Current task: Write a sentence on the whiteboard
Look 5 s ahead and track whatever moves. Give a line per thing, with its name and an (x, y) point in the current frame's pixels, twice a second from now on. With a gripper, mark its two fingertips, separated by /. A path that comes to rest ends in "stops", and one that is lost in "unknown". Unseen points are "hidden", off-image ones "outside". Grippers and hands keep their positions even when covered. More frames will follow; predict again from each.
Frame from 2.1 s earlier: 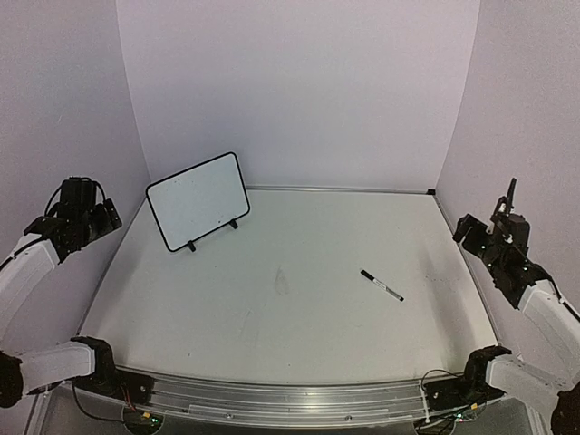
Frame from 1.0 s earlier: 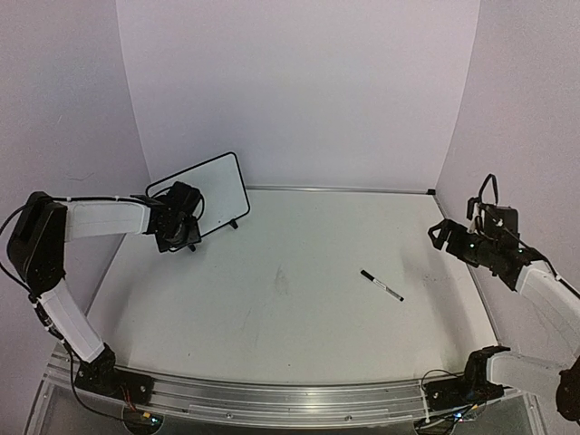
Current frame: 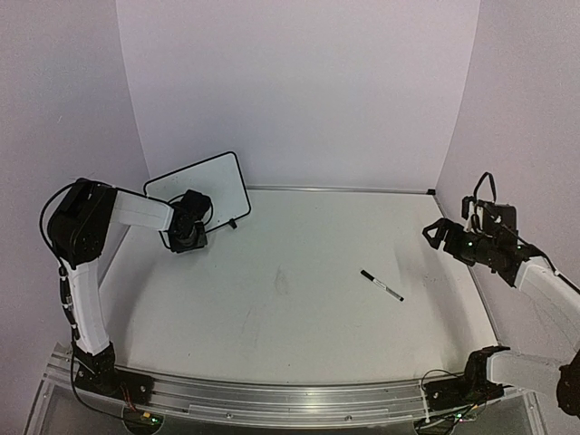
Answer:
black-framed whiteboard: (198, 199) (198, 200) (203, 205) (223, 222) (233, 234) stops
white marker pen: (382, 285) (382, 285) (382, 285) (382, 285) (382, 285) (382, 285) (382, 285) (382, 285) (381, 283) (369, 271) (341, 256)
black marker cap: (367, 275) (367, 275) (367, 275) (367, 275) (367, 275) (367, 275) (367, 275) (367, 275) (371, 269) (361, 253) (329, 233)
left gripper: (196, 237)/(188, 241) (192, 238)/(189, 240) (195, 243)/(191, 245) (212, 262)/(209, 263) (225, 279)/(221, 281) (242, 288)/(226, 291) (269, 280)/(254, 277) (287, 267)/(279, 256) (291, 272)/(283, 261) (304, 271)/(296, 262) (322, 256)/(317, 249)
right gripper: (430, 246)/(423, 231) (430, 246)/(422, 231) (429, 247)/(422, 232) (429, 247)/(421, 233) (427, 248)/(419, 234) (403, 267)/(395, 256) (392, 286)/(391, 278) (391, 295)/(397, 288) (386, 293)/(391, 290) (373, 286)/(376, 282) (349, 275)/(350, 270)

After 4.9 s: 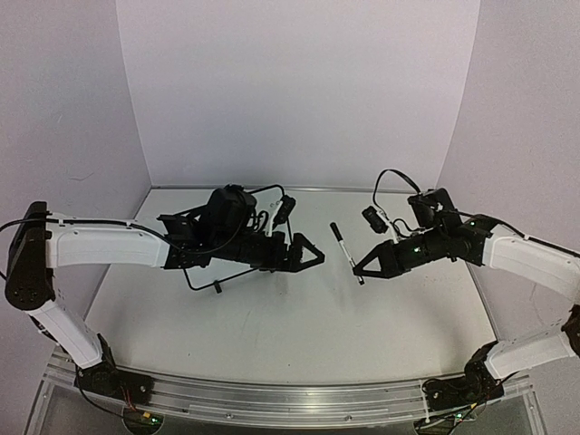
white marker pen: (347, 254) (324, 262) (319, 267) (319, 266) (295, 239) (294, 213) (297, 214) (300, 218) (300, 217) (299, 222) (304, 227)
black marker cap: (336, 231) (308, 240) (301, 247) (301, 247) (273, 225) (269, 203) (271, 204) (273, 207) (272, 206) (267, 210) (247, 198)
left gripper: (324, 260)/(319, 253) (317, 243)/(310, 238) (310, 238)/(307, 235) (309, 237)/(306, 235) (277, 216)/(275, 212) (271, 193)/(270, 188) (272, 194)/(272, 189) (275, 197)/(274, 192) (275, 196)/(273, 191) (270, 200)/(268, 195) (248, 189)/(246, 185)
right gripper: (354, 273)/(355, 268) (333, 281)/(334, 276) (328, 283)/(330, 279) (328, 283)/(330, 278) (328, 243)/(329, 237) (313, 226)/(312, 217) (306, 219)/(306, 211) (300, 221)/(301, 216) (300, 221)/(301, 215) (299, 225)/(300, 220) (305, 230)/(306, 224)

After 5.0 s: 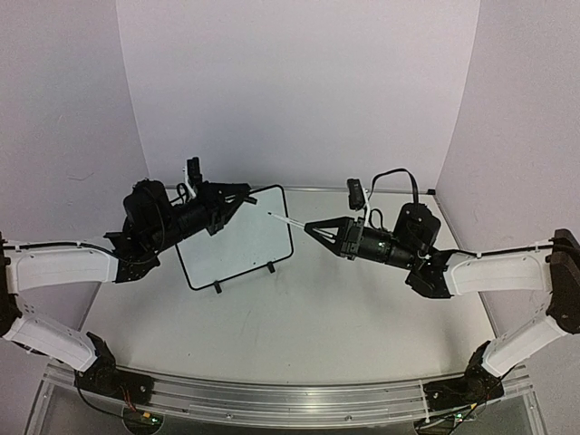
white marker pen: (303, 227) (319, 229) (341, 229) (345, 233) (346, 239) (344, 241) (330, 243) (299, 245) (278, 249) (273, 253) (271, 253)
black marker cap: (249, 199) (236, 212) (256, 301) (261, 322) (267, 316) stops
left gripper: (250, 190)/(248, 186) (237, 202)/(235, 198) (262, 293)/(260, 289) (267, 312)/(265, 307) (263, 300)/(258, 291) (242, 231)/(238, 224) (183, 201)/(178, 196) (175, 219)/(170, 214) (176, 229)/(173, 225) stops
right gripper: (304, 229)/(305, 224) (320, 232)/(321, 227) (340, 233)/(341, 227) (343, 237)/(344, 232) (344, 241)/(345, 237) (343, 244)/(344, 239) (330, 247)/(331, 242) (299, 249)/(300, 244) (278, 253)/(279, 247) (273, 256)/(274, 251) (271, 256)/(272, 252)

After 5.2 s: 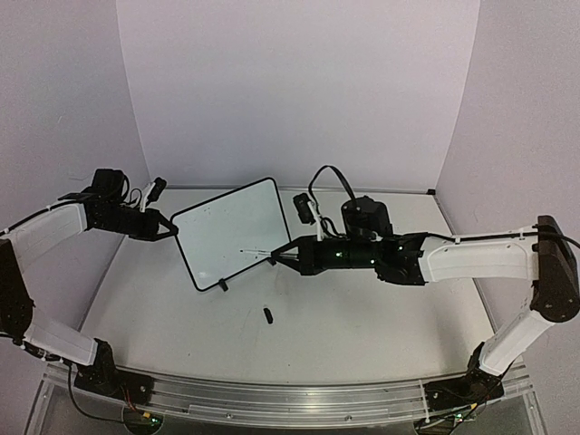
white marker pen: (270, 254) (258, 244) (229, 232) (212, 232) (207, 231) (204, 233) (212, 247) (212, 229) (209, 223) (209, 228) (209, 232)
right gripper: (270, 256)/(271, 252) (258, 247)/(258, 242) (229, 235)/(230, 230) (213, 234)/(214, 230) (208, 234)/(209, 229) (204, 236)/(205, 231) (211, 249)/(212, 245) (212, 233)/(213, 228) (209, 227)/(210, 222) (209, 230)/(210, 226) (209, 235)/(210, 230)

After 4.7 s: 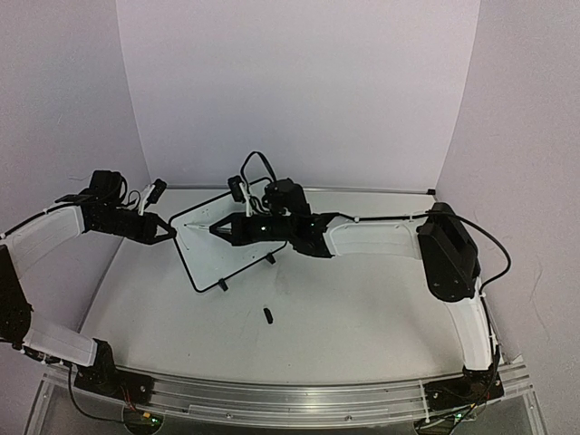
white marker pen: (208, 228) (209, 234) (209, 240) (209, 246) (209, 248) (219, 238) (256, 222) (312, 213) (334, 216) (344, 219) (345, 219)
left gripper: (177, 235)/(175, 231) (177, 235)/(175, 231) (176, 235)/(175, 231) (176, 235)/(174, 231) (176, 235)/(174, 231) (176, 235)/(174, 231) (175, 232)/(173, 227) (165, 226)/(160, 219) (211, 263)/(195, 262) (238, 284)/(220, 287) (231, 280)/(221, 283)
right gripper: (208, 231)/(209, 227) (209, 237)/(210, 232) (209, 242)/(210, 238) (209, 248)/(210, 244) (209, 250)/(210, 245) (219, 240)/(220, 235) (256, 225)/(257, 220) (311, 217)/(312, 212) (334, 221)/(335, 215) (344, 223)/(345, 218) (345, 223)/(346, 218)

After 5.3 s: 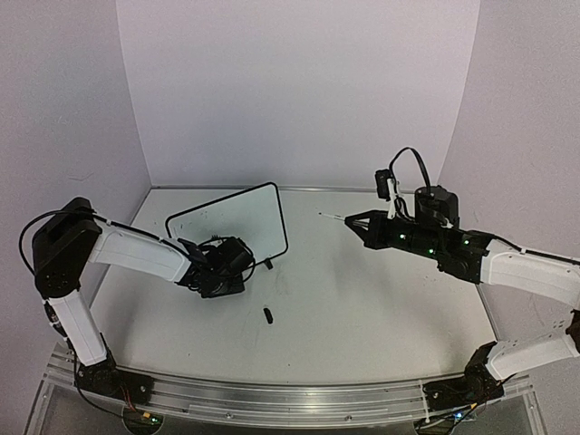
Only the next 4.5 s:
black-framed whiteboard: (229, 235) (228, 234) (227, 233) (229, 233) (238, 237) (250, 244) (259, 248) stops
white marker pen: (344, 219) (343, 220) (342, 221) (342, 221) (342, 221) (340, 225) (338, 230) (330, 244) (323, 252) (317, 252)
left gripper: (225, 279)/(220, 281) (219, 278)/(215, 280) (213, 276)/(209, 278) (215, 275)/(211, 276) (220, 277)/(216, 278) (238, 285)/(226, 287) (255, 289)/(236, 291) (274, 270)/(265, 267) (287, 259)/(284, 252) (292, 259)/(290, 253)
right gripper: (344, 223)/(345, 217) (343, 224)/(344, 218) (342, 225)/(343, 219) (342, 225)/(343, 219) (342, 225)/(343, 219) (340, 229)/(341, 223) (339, 234)/(339, 228) (333, 246)/(333, 240) (327, 254)/(327, 247) (321, 253)/(321, 247)

